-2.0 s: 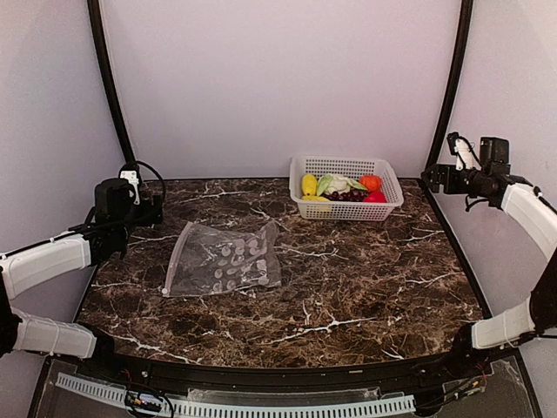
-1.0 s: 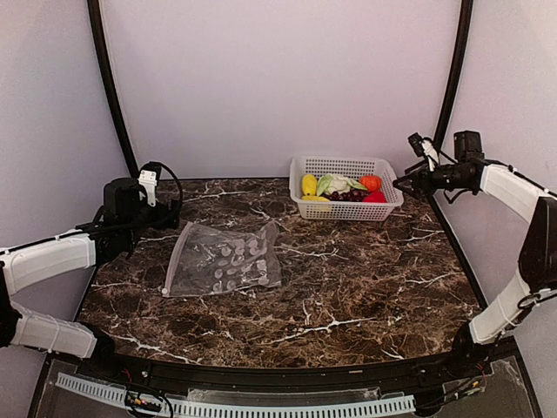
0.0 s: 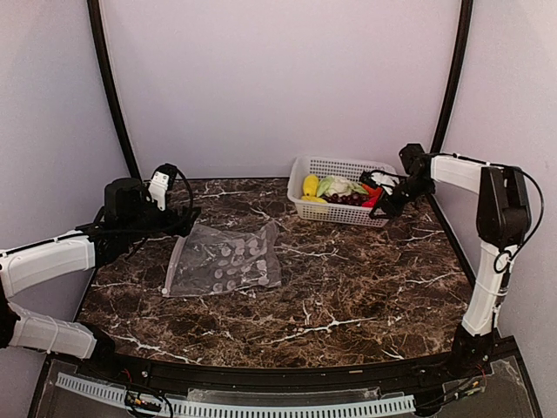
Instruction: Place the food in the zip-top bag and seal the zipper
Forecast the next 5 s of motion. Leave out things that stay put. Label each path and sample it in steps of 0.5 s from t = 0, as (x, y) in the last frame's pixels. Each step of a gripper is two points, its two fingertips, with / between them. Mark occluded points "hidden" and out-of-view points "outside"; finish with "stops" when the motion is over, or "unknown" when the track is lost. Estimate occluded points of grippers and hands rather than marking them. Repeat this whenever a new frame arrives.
clear zip-top bag: (223, 260) (206, 274) (201, 279) (201, 279) (201, 279) (201, 279) (201, 279) (201, 279) (204, 279) (203, 262) (203, 213)
white plastic basket: (343, 192) (321, 218) (321, 219) (318, 219) (333, 231) (341, 237) (346, 241) stops
white cauliflower with green leaves: (339, 187) (320, 215) (320, 215) (317, 214) (333, 228) (342, 234) (346, 237) stops
long yellow ridged vegetable: (311, 185) (291, 209) (291, 209) (289, 207) (310, 213) (322, 216) (329, 218) stops
small yellow lemon: (313, 203) (286, 228) (285, 228) (279, 225) (291, 229) (299, 231) (304, 231) stops
dark purple grapes: (345, 200) (321, 233) (321, 233) (315, 232) (323, 244) (327, 250) stops
red bell pepper: (372, 205) (349, 246) (349, 246) (338, 248) (342, 266) (341, 274) (339, 277) stops
small orange pumpkin: (372, 190) (360, 225) (359, 226) (354, 227) (369, 247) (375, 258) (376, 264) stops
robot's left gripper: (171, 197)/(200, 209) (175, 199)/(203, 211) (182, 207)/(208, 219) (178, 203)/(205, 215) (176, 193)/(200, 196) (162, 209)/(189, 206) (144, 221)/(175, 214) (140, 243)/(166, 240) (160, 256)/(173, 254) (162, 234)/(162, 234) (197, 191)/(197, 191)
robot's right gripper: (370, 218)/(374, 210) (343, 244)/(345, 235) (343, 180)/(347, 173) (348, 195)/(349, 193) (373, 214)/(375, 213) (389, 230)/(392, 230) (385, 227)/(395, 226) (376, 214)/(388, 210) (374, 213)/(382, 208) (371, 210)/(378, 204) (366, 184)/(376, 179)

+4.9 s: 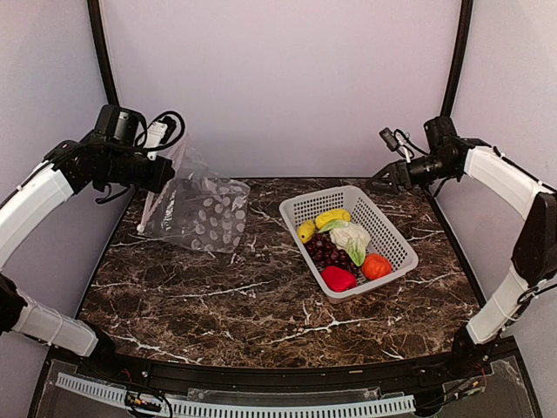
clear zip-top bag: (195, 206) (236, 244) (266, 210) (269, 211) (271, 213) (269, 213) (268, 211) (266, 209) (264, 206) (231, 195) (198, 200)
robot's left gripper: (174, 175)/(174, 175) (262, 248)/(262, 248) (274, 192)/(274, 192) (285, 192)/(285, 192) (291, 198)/(291, 198) (287, 198)/(297, 199) (251, 196)/(273, 198) (255, 209)/(280, 213) (251, 210)/(268, 214) (223, 198)/(224, 198) (159, 167)/(159, 167)
robot's right gripper: (367, 186)/(377, 180) (364, 185)/(374, 182) (330, 189)/(334, 187) (303, 180)/(308, 183) (282, 172)/(290, 173) (285, 180)/(286, 180) (284, 180)/(284, 180) (283, 180)/(283, 180) (280, 182)/(281, 182) (278, 180)/(292, 181) (321, 159)/(332, 159)

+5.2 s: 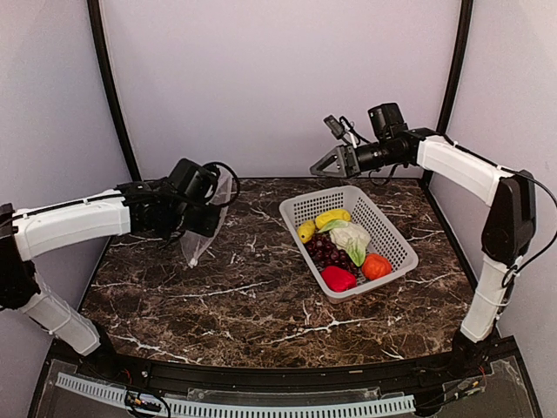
clear zip-top bag: (202, 218) (234, 212) (242, 212) (242, 208) (242, 205) (241, 200) (224, 201) (222, 209) (232, 211) (236, 210) (246, 210)
white cauliflower with green leaves: (348, 239) (348, 239) (348, 239) (348, 239) (348, 239) (348, 239) (348, 239) (350, 235) (349, 219) (345, 193) (306, 180)
robot's left gripper: (209, 214)/(210, 214) (247, 205)/(247, 205) (256, 203)/(256, 203) (222, 194)/(222, 194) (216, 191)/(216, 191) (223, 188)/(223, 188) (185, 177)/(185, 177) (225, 208)/(225, 208) (237, 206)/(237, 206) (245, 202)/(246, 202) (256, 202)/(256, 202)
robot's right gripper: (311, 172)/(317, 173) (271, 190)/(281, 192) (262, 197)/(264, 198) (276, 198)/(276, 198) (277, 193)/(285, 192) (337, 216)/(346, 205) (350, 242)/(359, 226) (340, 248)/(353, 227) (347, 235)/(355, 223) (346, 199)/(354, 189) (306, 175)/(307, 174)

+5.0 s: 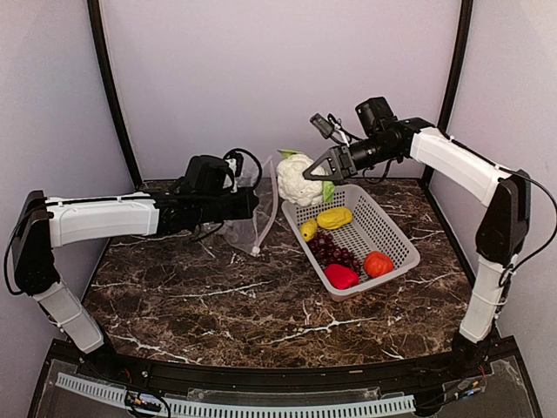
clear zip-top bag: (247, 210) (251, 212) (247, 214) (243, 221) (243, 222) (241, 214) (239, 213) (239, 214) (233, 216) (228, 219) (223, 233)
white cauliflower with green leaves: (303, 179) (291, 190) (288, 197) (290, 199) (292, 201) (289, 197) (282, 200) (278, 204) (275, 205) (270, 210) (242, 241)
robot's left gripper: (257, 201)/(257, 201) (263, 203)/(263, 203) (267, 189)/(267, 189) (275, 196)/(275, 196) (279, 197)/(279, 197) (267, 203)/(267, 203) (256, 199)/(256, 199) (258, 198)/(258, 198) (268, 198)/(268, 198) (273, 200)/(273, 200) (248, 208)/(248, 208)
robot's right gripper: (304, 177)/(305, 177) (293, 183)/(293, 188) (291, 185)/(293, 189) (291, 194)/(294, 200) (292, 191)/(295, 197) (292, 185)/(294, 191) (281, 194)/(282, 200) (280, 197)/(282, 203) (276, 192)/(278, 198) (267, 188)/(273, 204) (287, 184)/(294, 194)

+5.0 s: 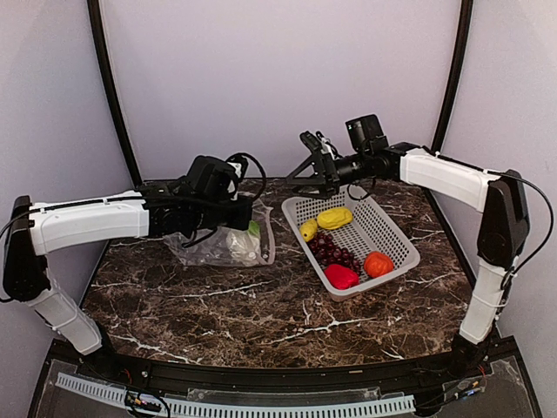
clear zip-top bag: (223, 233) (234, 225) (232, 223) (256, 202) (204, 224) (208, 229) (212, 232) (213, 232) (213, 233) (215, 233) (220, 234)
white cauliflower with green leaves: (243, 241) (231, 236) (227, 239) (262, 227) (187, 249) (185, 251) (185, 251) (185, 251) (185, 252) (186, 252) (193, 252)
long yellow ridged vegetable: (334, 218) (334, 218) (334, 218) (334, 218) (334, 218) (334, 218) (334, 218) (334, 218) (334, 217) (336, 198) (313, 207)
robot's left gripper: (250, 208)/(250, 208) (240, 191)/(240, 191) (238, 189)/(238, 189) (222, 178)/(222, 178) (214, 174)/(214, 174) (230, 195)/(230, 195) (233, 198)/(233, 198) (235, 199)/(235, 199) (234, 202)/(234, 202) (238, 203)/(238, 203) (249, 202)/(250, 202)
robot's right gripper: (287, 182)/(294, 194) (281, 221)/(289, 223) (276, 221)/(277, 222) (272, 169)/(273, 169) (273, 169)/(279, 174) (325, 173)/(339, 161) (341, 208)/(346, 191) (340, 225)/(342, 204) (338, 227)/(339, 210) (341, 208)/(344, 191) (304, 192)/(306, 183)

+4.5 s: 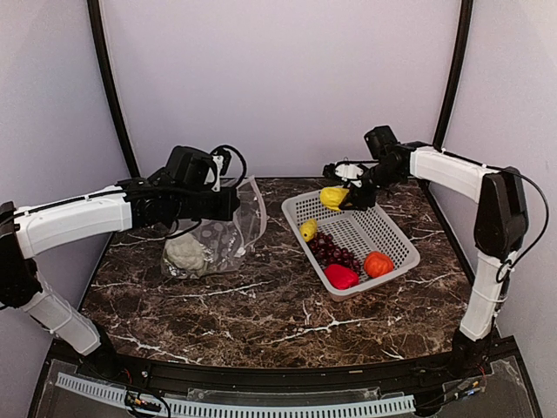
clear zip-top bag: (215, 233) (220, 234) (226, 235) (232, 235) (234, 235) (229, 233) (226, 231) (227, 231) (234, 226) (241, 220) (242, 221)
white cauliflower with green leaves: (186, 252) (193, 252) (201, 252) (207, 254) (208, 256) (204, 254) (201, 253) (201, 253) (213, 253) (227, 253) (227, 253)
long yellow ridged vegetable: (336, 198) (313, 207) (291, 217) (276, 220) (264, 224) (236, 251) (231, 253) (231, 254) (241, 251) (254, 247) (255, 247)
robot's left gripper: (238, 203)/(238, 203) (249, 202)/(250, 202) (260, 204)/(260, 204) (271, 212)/(271, 212) (268, 208)/(268, 208) (242, 202)/(242, 202) (238, 198)/(238, 198) (240, 201)/(240, 201) (228, 196)/(228, 196) (240, 197)/(240, 197) (241, 197)/(241, 197)
robot's right gripper: (341, 208)/(344, 191) (304, 192)/(306, 183) (287, 219)/(289, 223) (277, 220)/(283, 227) (269, 209)/(277, 223) (279, 195)/(292, 190) (273, 209)/(278, 208) (267, 214)/(267, 214) (267, 196)/(267, 196) (273, 196)/(279, 188) (327, 195)/(331, 176)

